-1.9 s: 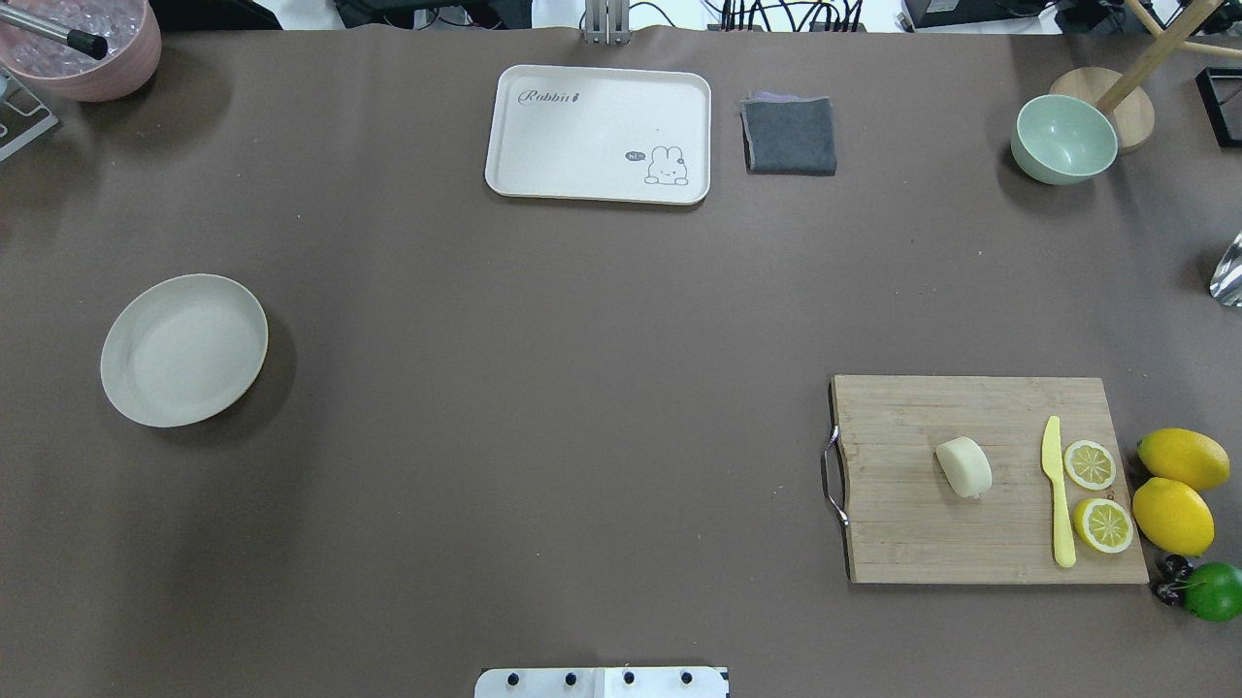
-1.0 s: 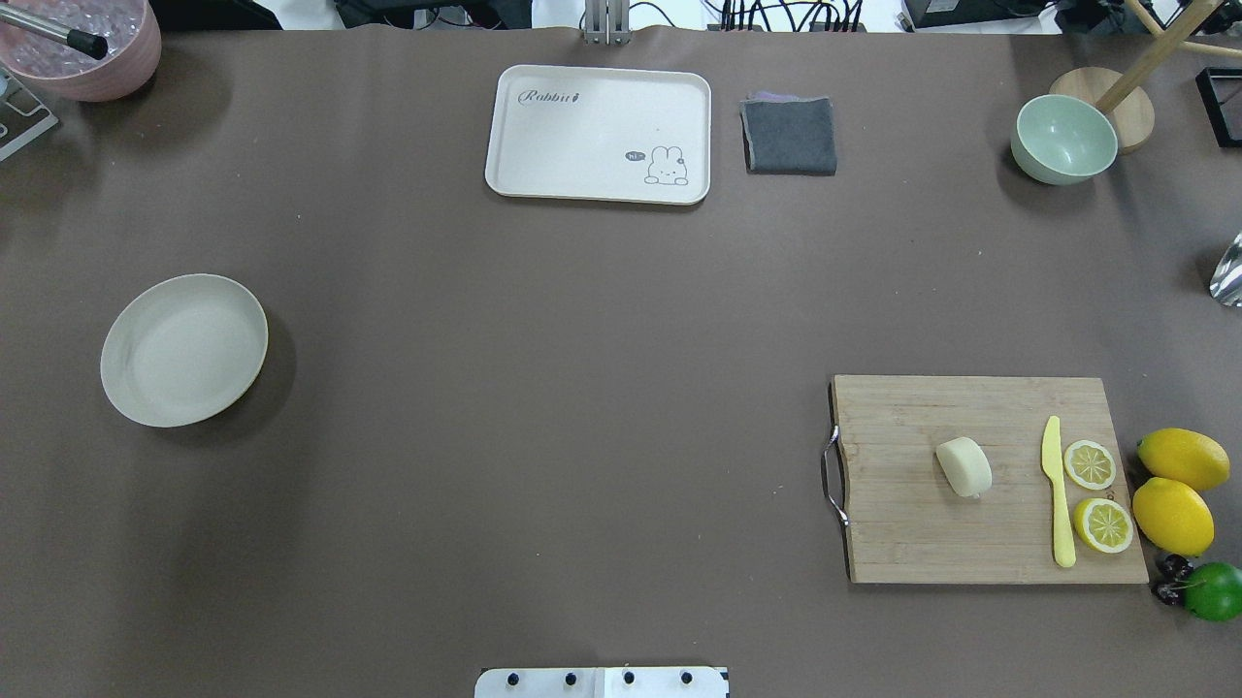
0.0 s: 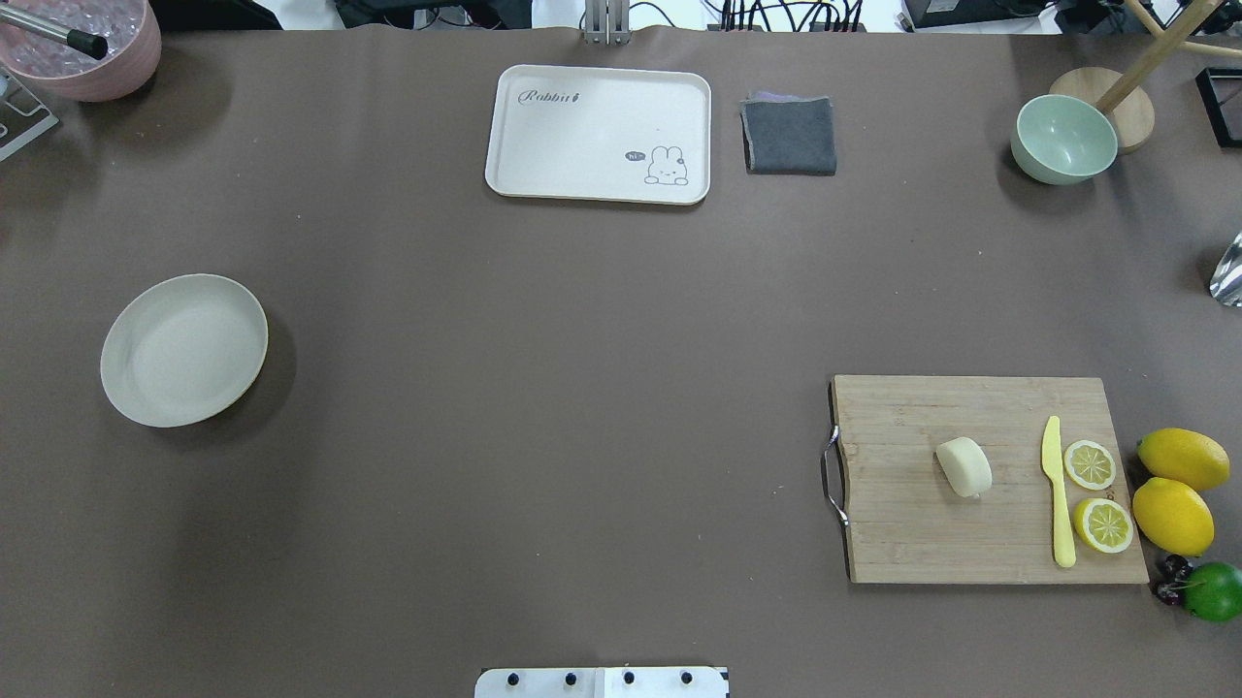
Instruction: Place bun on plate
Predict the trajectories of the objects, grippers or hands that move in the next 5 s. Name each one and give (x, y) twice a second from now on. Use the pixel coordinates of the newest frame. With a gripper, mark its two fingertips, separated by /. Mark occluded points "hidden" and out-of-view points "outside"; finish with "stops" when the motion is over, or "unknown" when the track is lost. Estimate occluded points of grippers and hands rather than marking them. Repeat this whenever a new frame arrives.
round cream plate: (184, 349) (184, 349) (184, 349) (184, 349) (184, 349) (184, 349) (184, 349) (184, 349) (196, 351) (248, 341) (443, 313)
robot's left gripper: outside outside outside outside outside/(6, 280) (10, 305)/(69, 312) (58, 321)/(104, 328) (81, 336)/(116, 342) (120, 345)/(145, 348) (181, 324)/(183, 324) (367, 318)/(369, 317)
robot's right gripper: outside outside outside outside (1193, 285)/outside (1103, 314)/(1179, 321) (1089, 319)/(1164, 326) stops

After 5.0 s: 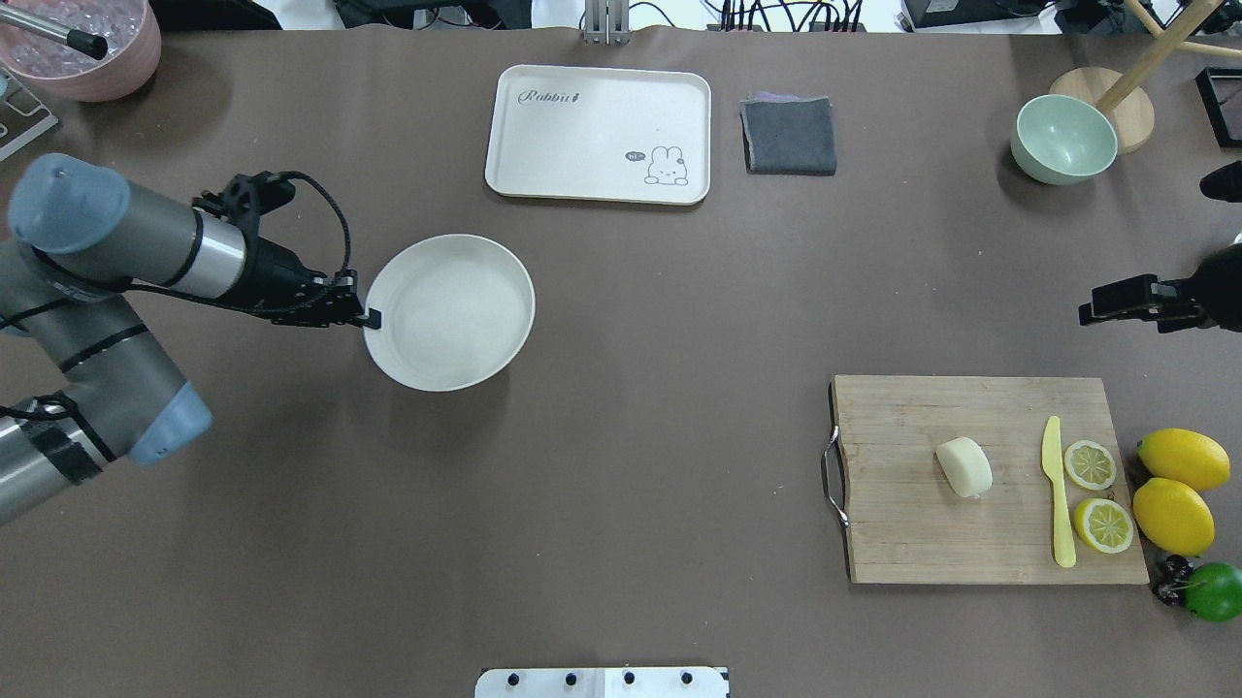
round cream plate: (448, 312) (563, 330) (598, 369) stops
robot's left gripper: (371, 319)/(373, 318) (497, 348)/(499, 347) (520, 376)/(524, 375) (477, 356)/(529, 343) (306, 235)/(381, 223) (33, 126)/(118, 144) outside/(13, 162) outside stops
robot's right gripper: (1085, 316)/(1160, 323) (1083, 315)/(1158, 322) (1077, 315)/(1152, 323) (1031, 336)/(1106, 347) (959, 391)/(1033, 401) (916, 452)/(990, 449) (935, 463)/(1005, 445) (938, 462)/(1007, 443) (936, 468)/(995, 452) (939, 469)/(971, 460) (936, 463)/(956, 457)

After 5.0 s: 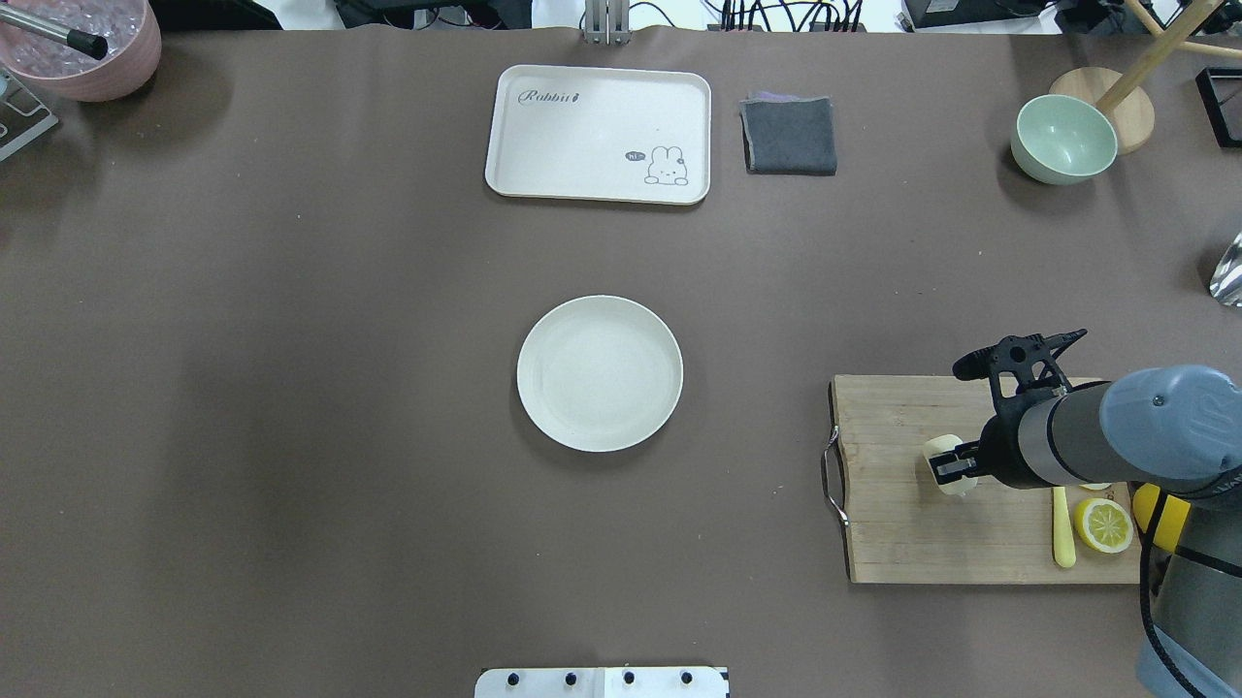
white steamed bun: (951, 463) (861, 419) (722, 388) (623, 363) (604, 345) (586, 327) stops
robot's right gripper: (935, 463)/(956, 457) (854, 422)/(876, 417) (693, 376)/(717, 375) (570, 355)/(595, 356) (559, 359)/(601, 360) (548, 333)/(624, 337) (627, 276)/(703, 280) (760, 233)/(836, 230) (988, 189)/(1068, 182) outside outside

